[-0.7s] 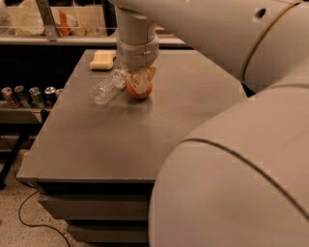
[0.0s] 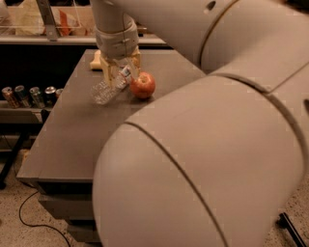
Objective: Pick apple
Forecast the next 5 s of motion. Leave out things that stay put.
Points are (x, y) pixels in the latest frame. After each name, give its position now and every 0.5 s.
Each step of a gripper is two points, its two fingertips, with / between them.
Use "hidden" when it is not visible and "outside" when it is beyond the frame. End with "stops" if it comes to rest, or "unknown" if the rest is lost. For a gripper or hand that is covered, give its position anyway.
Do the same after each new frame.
red apple: (142, 85) (142, 85) (142, 85) (141, 85) (141, 85) (141, 85) (141, 85) (141, 85) (141, 85) (141, 85) (136, 88)
robot gripper with yellow fingers: (111, 87)/(136, 77) (102, 88)/(140, 72) (92, 89)/(144, 66) (88, 90)/(149, 63) (97, 88)/(157, 65) (105, 83)/(167, 62) (106, 83)/(170, 63) (105, 86)/(167, 66) (102, 90)/(162, 69) (104, 94)/(156, 73) (111, 96)/(147, 81)

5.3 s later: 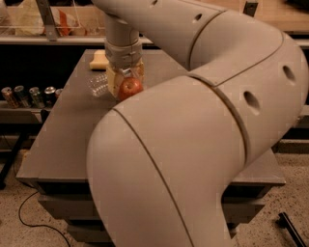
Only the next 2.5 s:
red apple: (130, 90) (125, 90) (123, 90) (124, 84) (124, 77) (124, 72)
robot gripper with yellow fingers: (115, 97)/(141, 85) (110, 96)/(137, 83) (108, 96)/(135, 82) (107, 89)/(136, 76) (107, 82)/(138, 68) (106, 76)/(138, 62)

